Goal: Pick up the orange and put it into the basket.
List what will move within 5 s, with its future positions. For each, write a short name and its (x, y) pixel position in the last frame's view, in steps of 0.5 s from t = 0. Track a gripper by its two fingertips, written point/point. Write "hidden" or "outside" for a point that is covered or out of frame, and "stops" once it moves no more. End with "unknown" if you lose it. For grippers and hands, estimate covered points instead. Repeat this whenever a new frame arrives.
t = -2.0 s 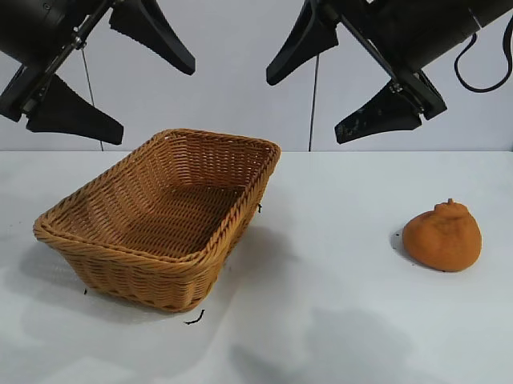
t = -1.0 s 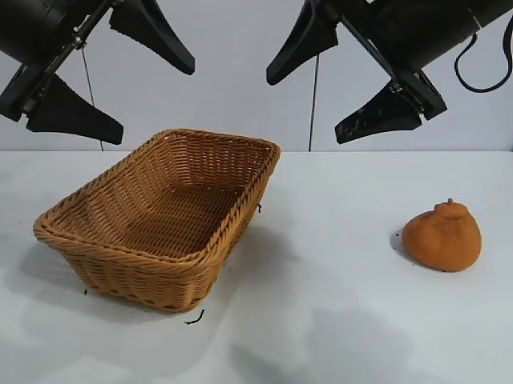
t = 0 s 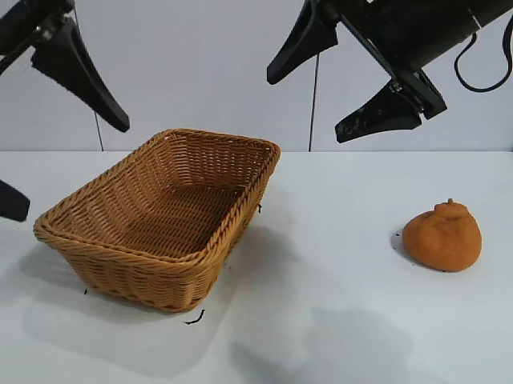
wicker basket: (158, 218) (158, 218) (158, 218) (158, 218) (158, 218) (158, 218) (163, 218) (209, 210) (224, 170) (231, 207) (231, 193)
left gripper: (26, 211)/(126, 128) (9, 226)/(109, 136) (42, 233)/(138, 158) (40, 272)/(129, 200) (66, 297)/(143, 225) (89, 315)/(151, 248) (105, 295)/(125, 261) (120, 264)/(130, 244) (113, 206)/(127, 193) (109, 199)/(129, 201) (112, 192)/(132, 192)

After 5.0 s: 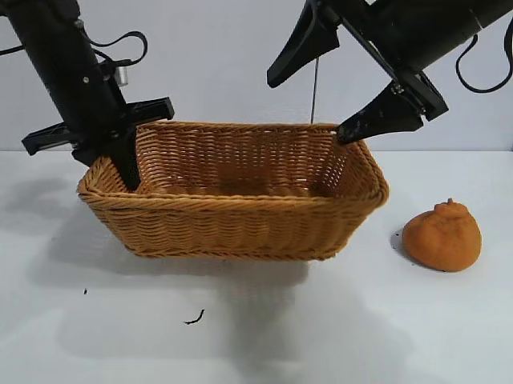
wicker basket: (232, 190) (212, 220) (212, 226) (216, 229) stops
left gripper: (114, 190)/(134, 190) (97, 222)/(115, 222) (99, 230)/(118, 230) (92, 233)/(127, 229) (64, 228)/(143, 209) (37, 154)/(115, 145) (1, 116)/(63, 122) (0, 103)/(10, 108) outside outside outside
right gripper: (270, 83)/(339, 139) (270, 83)/(339, 139) (270, 83)/(339, 139) (270, 83)/(339, 139) (270, 83)/(339, 139) (270, 83)/(339, 139) (270, 84)/(339, 139) (271, 85)/(340, 140) (271, 85)/(340, 140) (271, 85)/(340, 140) (283, 85)/(354, 134)

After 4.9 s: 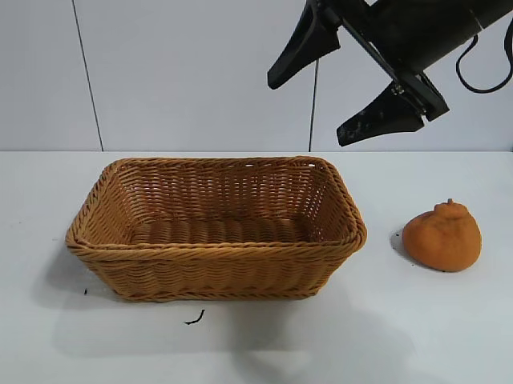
orange: (442, 237) (442, 237) (442, 237) (442, 237) (442, 237) (442, 231) (460, 134) (415, 98) (282, 98) (248, 149) (232, 209)
right gripper: (271, 85)/(340, 140) (323, 88)/(400, 116) (395, 109)/(478, 108) (422, 149)/(504, 153) (414, 210)/(491, 214) (434, 237)/(469, 225) (455, 142)/(483, 126) (411, 105)/(442, 88) (278, 109)/(308, 92) (236, 151)/(283, 135) (210, 201)/(278, 186)

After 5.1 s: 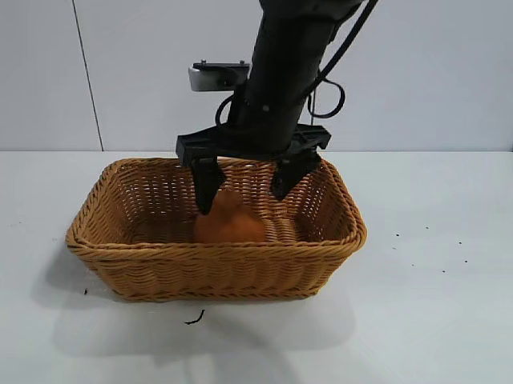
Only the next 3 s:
right gripper: (204, 213)/(277, 198) (305, 153)/(382, 145) (437, 138)/(503, 137) (479, 138)/(511, 140) outside outside outside

